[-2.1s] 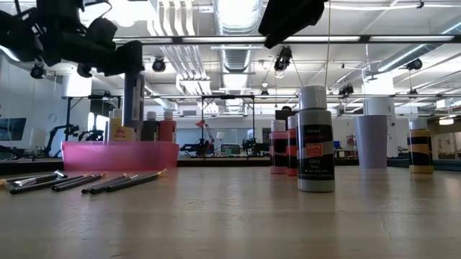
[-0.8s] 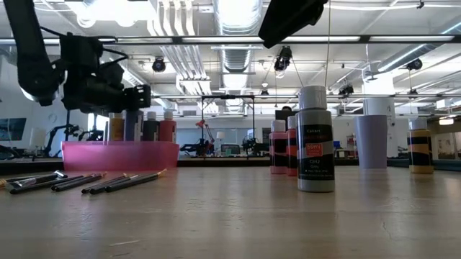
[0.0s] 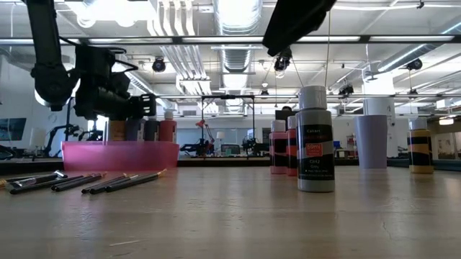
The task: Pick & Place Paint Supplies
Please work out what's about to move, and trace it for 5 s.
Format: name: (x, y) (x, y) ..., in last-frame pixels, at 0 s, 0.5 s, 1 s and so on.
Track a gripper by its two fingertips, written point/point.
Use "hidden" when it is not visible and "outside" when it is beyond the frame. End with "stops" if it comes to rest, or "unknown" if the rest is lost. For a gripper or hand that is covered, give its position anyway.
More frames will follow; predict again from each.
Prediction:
robot's left gripper: (134, 113)/(143, 113) (133, 114)/(145, 113) (136, 101)/(148, 99) (158, 65)/(165, 60) (166, 57)/(168, 53) (165, 48)/(165, 48) (163, 57)/(163, 57) (163, 59)/(163, 59) (164, 60)/(164, 60) (168, 66)/(168, 66) (147, 51)/(147, 51)
robot's right gripper: (266, 47)/(271, 56) (266, 47)/(271, 57) (266, 47)/(271, 57) (266, 48)/(271, 56) (264, 46)/(268, 54) (247, 38)/(255, 47) (272, 73)/(272, 73) (316, 33)/(316, 33) (348, 29)/(348, 29) outside outside

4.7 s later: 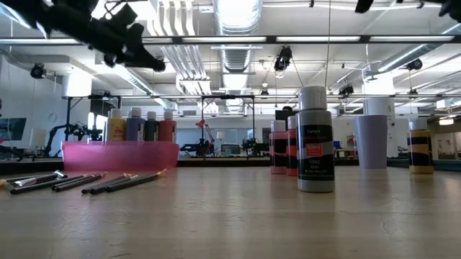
robot's left gripper: (160, 66)/(161, 66) (139, 55)/(139, 55) (137, 58)/(138, 57) (142, 64)/(143, 64) (144, 70)/(145, 70) (143, 71)/(143, 70) (143, 71)/(144, 71) (143, 72)/(144, 72) (147, 61)/(147, 61) (160, 39)/(160, 39) (171, 65)/(171, 65)
robot's right gripper: outside (312, 3)/(312, 3) outside (277, 26)/(277, 26) (272, 30)/(272, 30) (284, 35)/(284, 35) (261, 15)/(261, 15) (258, 11)/(258, 11) (258, 10)/(258, 10) (263, 31)/(263, 31) (264, 37)/(264, 37)

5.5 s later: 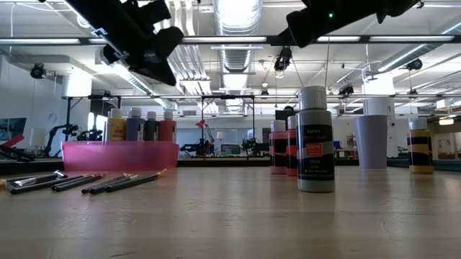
black paintbrush with golden bristles: (136, 181) (136, 181) (136, 181) (136, 181) (136, 181) (136, 181) (136, 181) (142, 182) (145, 182) (125, 181) (97, 178)
black paintbrush with silver ferrule: (114, 184) (114, 184) (114, 184) (114, 184) (114, 184) (114, 184) (114, 184) (114, 184) (114, 184) (96, 183) (71, 182)
black paintbrush with silver ferrule: (105, 183) (105, 183) (105, 183) (105, 183) (105, 183) (105, 183) (105, 183) (105, 183) (105, 183) (88, 182) (63, 181)
black paintbrush with silver ferrule: (80, 182) (80, 182) (80, 182) (80, 182) (80, 182) (80, 182) (80, 182) (80, 182) (80, 182) (67, 181) (50, 181)
robot's left gripper: (174, 83)/(175, 83) (167, 111)/(177, 111) (165, 128)/(176, 129) (157, 152)/(169, 153) (154, 156)/(166, 156) (157, 156)/(170, 154) (153, 166)/(166, 165) (150, 171)/(163, 172) (150, 175)/(163, 176) (154, 176)/(160, 177) (158, 176)/(159, 176)

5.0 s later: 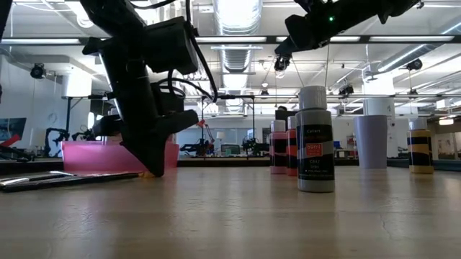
black paintbrush with golden bristles: (97, 178) (144, 167) (179, 106) (209, 56) (214, 50) (220, 44) (224, 39) (225, 39) (232, 44) (259, 54) (306, 69)
robot's left gripper: (158, 176)/(159, 176) (204, 150)/(205, 150) (210, 74)/(210, 74) (242, 5)/(242, 5) outside outside outside outside (205, 16)/(215, 17) (198, 21)/(208, 23) (198, 21)/(208, 23)
robot's right gripper: (275, 53)/(275, 53) (275, 53)/(275, 53) (267, 46)/(267, 46) (260, 20)/(260, 20) (257, 2)/(254, 7) outside/(238, 5) outside/(237, 1) (238, 3)/(238, 4) (238, 5)/(238, 5) (262, 36)/(262, 36) (303, 53)/(303, 53)

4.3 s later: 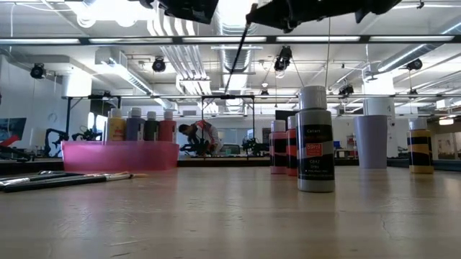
black paintbrush with golden bristles: (241, 48) (287, 63) (331, 74) (352, 80) (360, 91) (364, 111) (363, 122) (356, 124) (348, 125) (339, 127) (339, 127)
lavender cup: (371, 142) (371, 142) (371, 142) (371, 142) (371, 142) (371, 142) (371, 142) (367, 142) (357, 142) (347, 142) (344, 142)
robot's right gripper: (247, 20)/(247, 20) (286, 52)/(287, 52) (332, 54)/(333, 54) (346, 56)/(347, 56) (353, 70)/(353, 70) (358, 93)/(358, 93) (357, 102)/(357, 102) (350, 102)/(351, 102) (344, 98)/(344, 98) (330, 108)/(330, 108) (334, 108)/(334, 108)

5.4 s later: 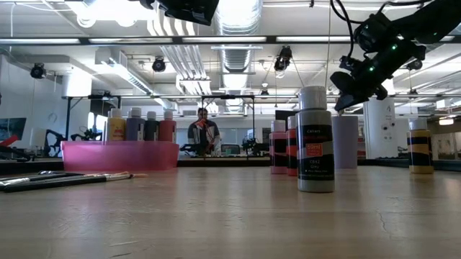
robot's left gripper: (198, 21)/(208, 23) (198, 21)/(208, 23) (198, 21)/(208, 23) (198, 21)/(208, 23) (198, 21)/(208, 23) (199, 15)/(209, 18) outside/(197, 2) outside outside (167, 83)/(172, 85) (106, 100)/(106, 105)
robot's right gripper: (336, 110)/(336, 110) (335, 111)/(339, 111) (330, 91)/(337, 92) (305, 51)/(309, 55) (294, 14)/(292, 18) (288, 7)/(287, 9) (287, 10)/(286, 12) stops

